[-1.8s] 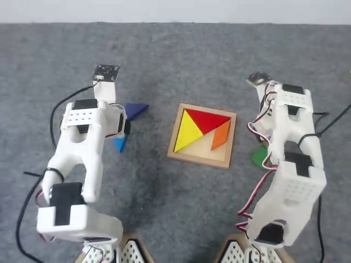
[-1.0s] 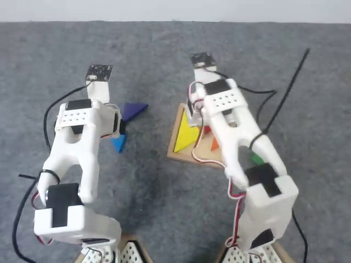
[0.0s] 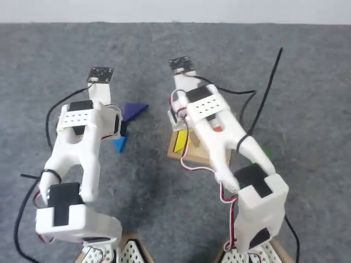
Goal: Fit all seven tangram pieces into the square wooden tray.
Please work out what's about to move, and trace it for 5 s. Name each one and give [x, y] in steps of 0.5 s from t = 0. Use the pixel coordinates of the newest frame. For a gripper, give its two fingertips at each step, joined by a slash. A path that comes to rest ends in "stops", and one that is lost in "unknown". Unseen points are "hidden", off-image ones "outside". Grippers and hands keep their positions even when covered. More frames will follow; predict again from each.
orange parallelogram: [220, 135] [220, 135] hidden hidden hidden hidden hidden hidden hidden [225, 129] [225, 129]
small tan triangle: [195, 138] hidden [205, 144] hidden hidden hidden hidden [214, 132] stops
right gripper: [188, 133]/[197, 129] [187, 137]/[197, 133] [192, 137]/[203, 134] [194, 147]/[204, 143] [197, 153]/[206, 148] [207, 145]/[216, 141] [213, 147]/[222, 143] [218, 149]/[227, 146] [221, 140]/[230, 137] [243, 151]/[255, 153] [249, 156]/[263, 162]

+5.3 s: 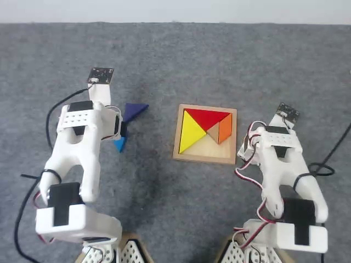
green square: hidden [262, 150] [261, 149] [260, 150] [258, 149] [257, 147] hidden hidden hidden [209, 145] [210, 145]
right gripper: [246, 157]/[262, 164] [248, 149]/[265, 152] [244, 143]/[263, 144] [246, 147]/[266, 149] [248, 147]/[266, 148] [235, 143]/[252, 142] [210, 145]/[226, 138] [203, 150]/[218, 139] [207, 145]/[221, 136] [210, 142]/[223, 134] [204, 145]/[217, 136]

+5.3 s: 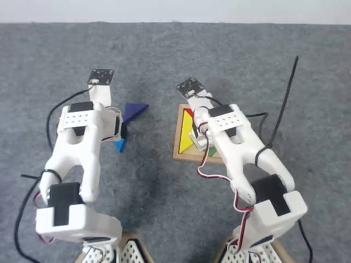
square wooden tray: [206, 134] [206, 134] [206, 134] [206, 134] [206, 134] [207, 132] [211, 128] stops
orange parallelogram: hidden hidden hidden [225, 129] hidden [226, 127] [229, 119] [229, 119] hidden hidden hidden
green square: [210, 145] [206, 146] [202, 147] [202, 147] [202, 147] hidden hidden hidden hidden hidden [227, 139]
right gripper: [201, 147]/[214, 138] [195, 148]/[207, 141] [188, 144]/[200, 137] [191, 152]/[203, 146] [192, 154]/[204, 148] [196, 158]/[208, 152] [204, 149]/[217, 145] [204, 148]/[217, 143] [204, 144]/[216, 140] [203, 140]/[216, 136] [218, 138]/[231, 136]

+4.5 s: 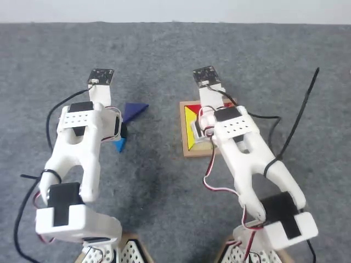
green square: hidden [227, 139] [230, 138] [205, 140] [208, 139] [210, 138] [213, 138] hidden [213, 138] stops
left gripper: [111, 136]/[124, 137] [111, 136]/[124, 137] [111, 136]/[124, 137] [111, 136]/[124, 137] [138, 134]/[150, 137] [164, 132]/[175, 137] [191, 129]/[201, 136] [209, 142]/[218, 151] [144, 111]/[156, 115] [115, 141]/[129, 146] [116, 141]/[128, 146]
right gripper: [203, 140]/[216, 136] [218, 138]/[231, 136] [233, 140]/[245, 139] [206, 145]/[218, 142] [226, 154]/[238, 153] [245, 163]/[257, 164] [265, 172]/[277, 175] [265, 173]/[277, 176] [265, 174]/[276, 177] stops

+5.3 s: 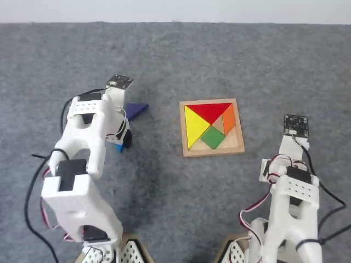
large yellow triangle: [195, 127] [195, 127] [195, 127] hidden hidden hidden hidden hidden [194, 120] stops
small light blue triangle: [120, 141] [141, 139] [159, 137] hidden hidden hidden hidden hidden [196, 139] stops
left gripper: [116, 141]/[127, 146] [137, 137]/[148, 142] [158, 134]/[167, 140] [173, 137]/[179, 146] [188, 140]/[191, 151] [194, 140]/[195, 152] [163, 127]/[169, 138] [133, 114]/[143, 124] [116, 107]/[129, 116] [120, 109]/[133, 117] [124, 111]/[137, 119]

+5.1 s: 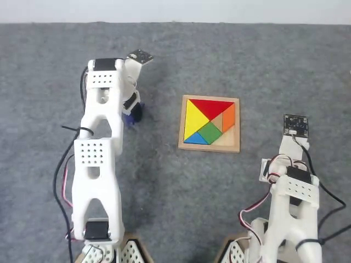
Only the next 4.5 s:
dark purple triangle: [131, 113] [131, 114] [151, 94] [171, 73] [173, 70] hidden [173, 70] [173, 70] [173, 70] hidden
left gripper: [124, 111]/[138, 119] [125, 113]/[137, 119] [134, 109]/[144, 115] [147, 106]/[156, 113] [150, 77]/[162, 81] [170, 70]/[183, 74] [165, 79]/[177, 83] [158, 85]/[170, 89] [162, 45]/[175, 47] [168, 67]/[181, 71]

